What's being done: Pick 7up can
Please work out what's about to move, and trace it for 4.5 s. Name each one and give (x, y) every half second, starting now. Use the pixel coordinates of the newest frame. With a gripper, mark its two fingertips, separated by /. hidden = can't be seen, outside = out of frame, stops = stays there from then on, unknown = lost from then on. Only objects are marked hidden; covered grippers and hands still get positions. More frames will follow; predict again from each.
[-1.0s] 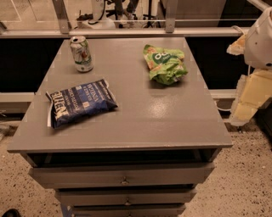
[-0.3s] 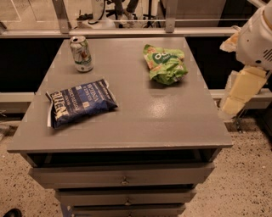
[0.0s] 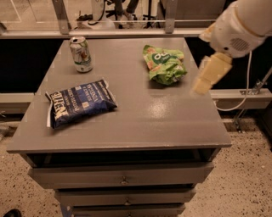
7up can: (81, 54) (81, 54) (81, 54) (81, 54) (81, 54) (81, 54) (81, 54) (82, 53) (85, 50) (87, 42)
robot gripper: (194, 94)/(200, 37) (164, 81)/(176, 30) (129, 73)/(145, 29) (120, 73)/(140, 32) (103, 68)/(127, 36) (86, 63)/(107, 39) (74, 60)/(89, 42) (73, 58)/(85, 43) (76, 54)/(84, 44) (79, 46)/(86, 36)

